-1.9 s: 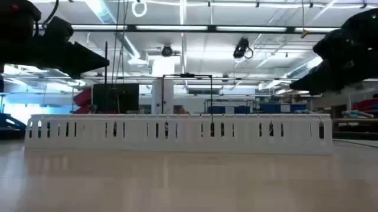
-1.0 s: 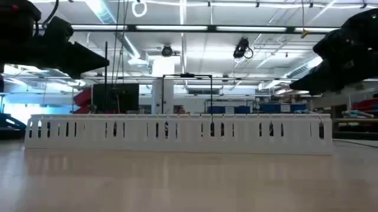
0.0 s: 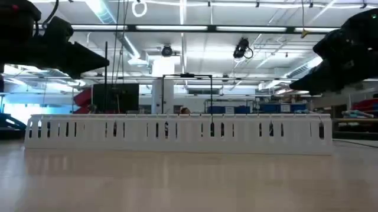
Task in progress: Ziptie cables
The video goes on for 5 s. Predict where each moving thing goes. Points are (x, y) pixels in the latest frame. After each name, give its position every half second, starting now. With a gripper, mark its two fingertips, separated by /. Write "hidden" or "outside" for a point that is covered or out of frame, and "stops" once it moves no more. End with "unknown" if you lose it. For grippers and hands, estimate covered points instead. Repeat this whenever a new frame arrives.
black zip tie: (106, 77) (106, 76) (106, 75) (106, 75) (108, 57) (114, 53) (120, 53) (123, 56) (126, 61) (126, 79) (119, 82)
left gripper: (109, 64)/(109, 61) (109, 63)/(109, 61) (109, 62)/(109, 60) (109, 62)/(109, 59) (107, 42)/(107, 40) (115, 37)/(114, 35) (124, 35)/(124, 33) (128, 44)/(128, 42) (128, 60)/(129, 58) (131, 80)/(133, 78) (121, 78)/(130, 75)
right gripper: (289, 87)/(290, 85) (289, 87)/(290, 85) (289, 87)/(290, 85) (289, 87)/(290, 85) (284, 51)/(285, 49) (269, 44)/(270, 42) (252, 45)/(253, 42) (233, 51)/(235, 51) (214, 60)/(216, 65) (200, 77)/(203, 82) (201, 81)/(204, 87)

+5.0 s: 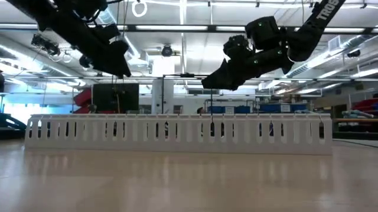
bundle of colored cables: hidden hidden hidden hidden hidden hidden hidden hidden (131, 91) (135, 63) (155, 49)
left gripper: (121, 78)/(130, 75) (93, 88)/(105, 88) (93, 103)/(102, 104) (91, 113)/(103, 113) (87, 116)/(102, 116) (95, 124)/(103, 124) (106, 105)/(112, 105) (117, 80)/(121, 79) (128, 55)/(130, 53) outside outside
right gripper: (201, 81)/(204, 87) (203, 86)/(206, 90) (207, 94)/(209, 98) (208, 95)/(210, 100) (208, 95)/(210, 100) (208, 95)/(210, 100) (213, 76)/(214, 81) (219, 53)/(219, 59) (225, 29)/(223, 36) (241, 5)/(242, 8) (247, 0)/(248, 5)

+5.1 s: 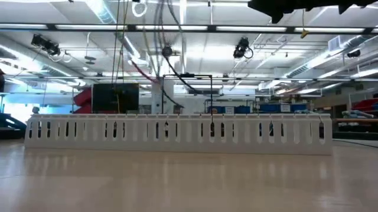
bundle of colored cables: (159, 47) (221, 47) (197, 79) (166, 108) (166, 121) (170, 124) stops
left gripper: outside outside (179, 54)/(180, 51) (154, 77)/(156, 74) (124, 90)/(129, 89) (117, 98)/(129, 96) (116, 88)/(131, 87) (116, 72)/(134, 74) (117, 57)/(136, 61) (117, 57)/(136, 60) (119, 55)/(138, 56)
right gripper: (247, 0)/(248, 5) (259, 0)/(261, 0) (265, 5)/(264, 10) (256, 19)/(254, 26) (249, 31)/(246, 39) (248, 33)/(246, 40) (227, 58)/(230, 63) (202, 89)/(210, 93) (176, 121)/(190, 122) (181, 132)/(190, 131) (196, 126)/(199, 126)

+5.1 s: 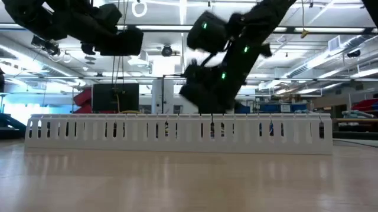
black zip tie: hidden (191, 55) (181, 12) (174, 5) (171, 2) (167, 5) (169, 6) (174, 3) (176, 3) stops
left gripper: (119, 54)/(138, 55) (132, 34)/(142, 28) (146, 11)/(146, 2) (153, 3)/(147, 0) (161, 5)/(155, 0) (164, 1)/(162, 0) (164, 0)/(162, 0) (162, 0)/(160, 0) (161, 0)/(159, 0) (159, 0)/(158, 0) outside
right gripper: (199, 124)/(201, 124) (213, 55)/(215, 57) (215, 11)/(217, 15) (185, 7)/(187, 10) (177, 5)/(179, 8) (176, 10)/(178, 14) (180, 12)/(182, 15) (187, 9)/(189, 12) stops

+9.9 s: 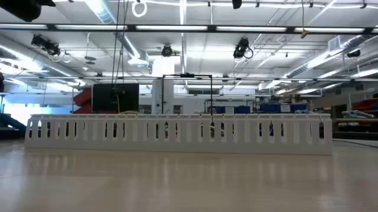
black zip tie: hidden (180, 2) (172, 18) (166, 36) (168, 45) (174, 47) (174, 36) (176, 32) (177, 30) stops
left gripper: outside outside outside (162, 14)/(162, 11) (168, 25)/(168, 23) (175, 29)/(175, 26) (175, 26)/(175, 24) (178, 34)/(178, 32) stops
right gripper: outside (200, 0)/(200, 0) (193, 0)/(191, 6) (178, 5)/(176, 25) (172, 21)/(170, 43) (172, 26)/(169, 48) (175, 35)/(172, 52) (175, 37)/(172, 54) stops

